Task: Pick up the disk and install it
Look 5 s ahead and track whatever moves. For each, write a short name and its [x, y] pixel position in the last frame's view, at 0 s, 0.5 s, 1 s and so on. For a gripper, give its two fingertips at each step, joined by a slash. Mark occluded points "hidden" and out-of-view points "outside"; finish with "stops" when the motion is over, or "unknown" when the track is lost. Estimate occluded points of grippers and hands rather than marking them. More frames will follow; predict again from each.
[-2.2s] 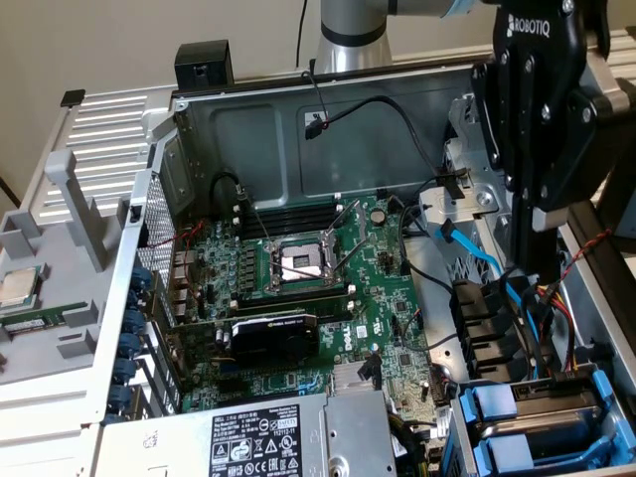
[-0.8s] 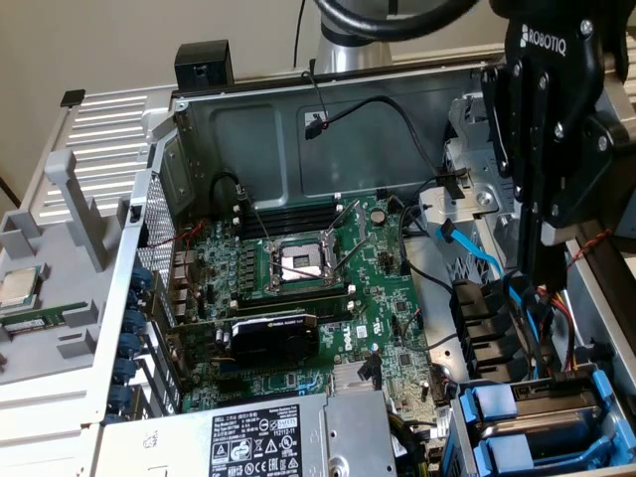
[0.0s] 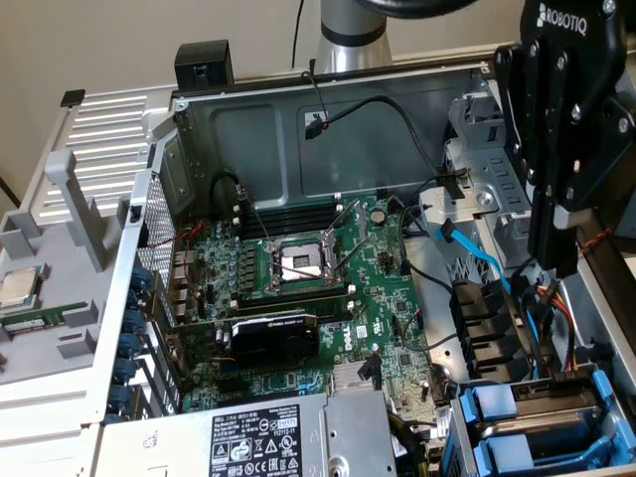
black cable: [521, 303] [520, 302] [520, 301] [520, 301] [520, 301] [520, 304] [521, 306] [520, 309] [520, 312] [519, 315] [519, 318]
black Robotiq gripper: [542, 266]/[559, 277] [540, 265]/[558, 276] [538, 265]/[556, 275] [536, 264]/[554, 274] [535, 266]/[553, 276] [537, 274]/[555, 284] [538, 281]/[556, 292] [536, 289]/[554, 300] [532, 297]/[549, 308] [527, 304]/[544, 317] [523, 312]/[540, 325]

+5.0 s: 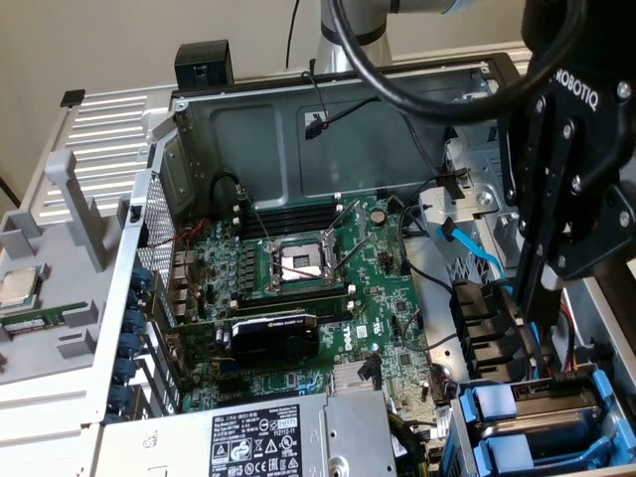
black cable: [519, 318] [518, 320] [518, 322] [517, 324] [517, 325] [519, 326] [521, 327] stops
black Robotiq gripper: [523, 312]/[540, 325] [521, 316]/[537, 329] [519, 321]/[535, 334] [516, 325]/[533, 338] [516, 330]/[532, 343] [520, 332]/[536, 345] [525, 332]/[541, 345] [523, 333]/[539, 346] [523, 336]/[538, 348] [523, 342]/[538, 354] [523, 350]/[538, 362]

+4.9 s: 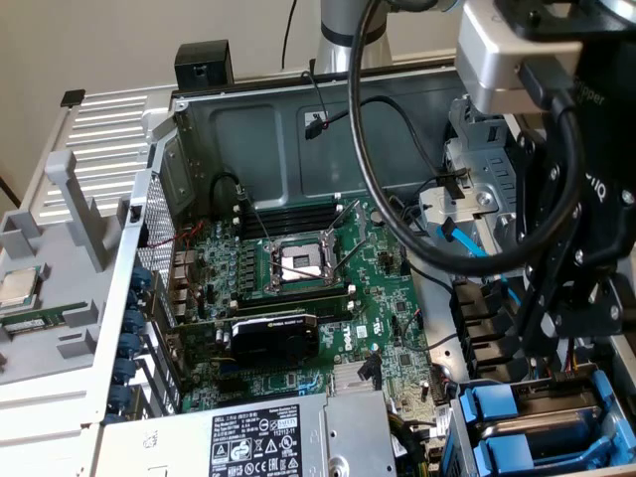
black Robotiq gripper: [523, 348]/[538, 360] [525, 357]/[540, 369] [527, 365]/[542, 377] [530, 369]/[545, 381] [531, 372]/[545, 384] [530, 375]/[545, 387] [530, 378]/[545, 390] [530, 381]/[545, 393] [529, 383]/[544, 395] stops

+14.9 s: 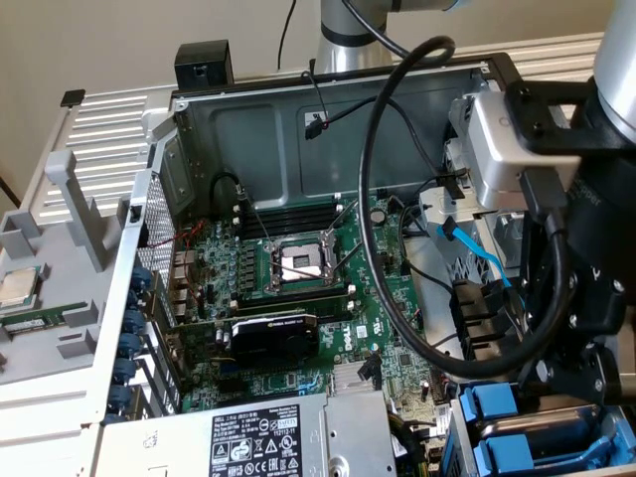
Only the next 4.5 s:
black Robotiq gripper: [520, 393]/[535, 404] [520, 393]/[535, 404] [520, 393]/[535, 404] [520, 393]/[535, 404] [520, 392]/[535, 405] [520, 392]/[535, 405] [518, 384]/[538, 410] [522, 372]/[543, 400] [528, 355]/[551, 384] [537, 334]/[560, 363]

